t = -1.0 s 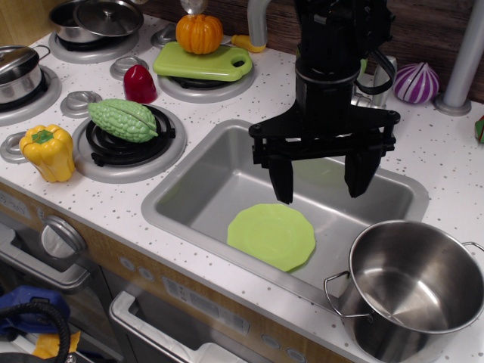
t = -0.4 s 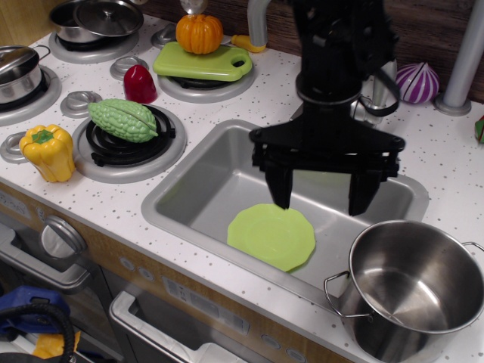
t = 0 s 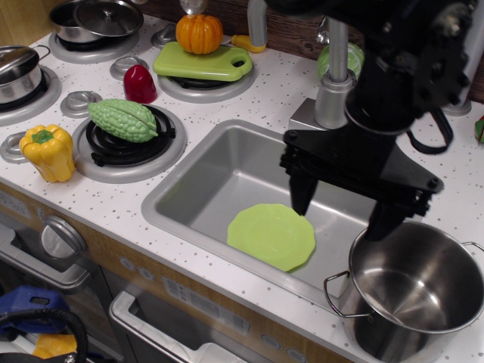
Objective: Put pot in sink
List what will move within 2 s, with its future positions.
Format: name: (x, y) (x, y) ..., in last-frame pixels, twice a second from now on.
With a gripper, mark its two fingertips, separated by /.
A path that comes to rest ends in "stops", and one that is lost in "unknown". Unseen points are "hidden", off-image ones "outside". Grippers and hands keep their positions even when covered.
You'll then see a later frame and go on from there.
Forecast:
large stainless steel pot: (412, 291) (412, 291) (412, 291) (382, 263) (309, 186)
black robot gripper: (300, 214)/(372, 239) (304, 241)/(371, 267) (319, 266)/(364, 282) (317, 244)/(331, 248) (253, 162)/(264, 167)

